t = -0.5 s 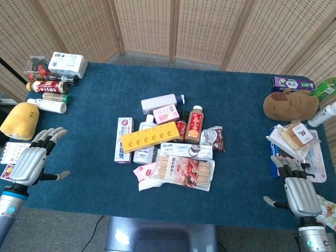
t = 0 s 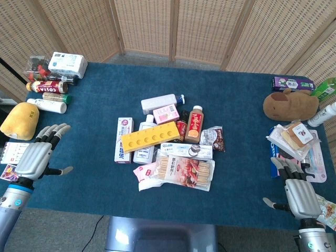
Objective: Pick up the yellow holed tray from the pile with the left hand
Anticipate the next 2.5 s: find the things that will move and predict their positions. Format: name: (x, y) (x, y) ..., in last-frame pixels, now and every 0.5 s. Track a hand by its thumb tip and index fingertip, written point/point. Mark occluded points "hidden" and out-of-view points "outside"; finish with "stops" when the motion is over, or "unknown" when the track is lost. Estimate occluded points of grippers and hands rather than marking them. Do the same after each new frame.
yellow holed tray: (150, 137) (150, 137) (150, 137) (150, 137) (145, 133) (138, 125)
left hand: (73, 168)/(70, 127) (106, 159)/(108, 121) (138, 155)/(141, 121) (148, 152)/(152, 123) (145, 145)/(147, 121) (139, 138)/(139, 113)
right hand: (263, 198)/(271, 158) (276, 202)/(288, 161) (291, 207)/(308, 166) (301, 211)/(321, 170) (299, 210)/(319, 169) (297, 209)/(315, 167)

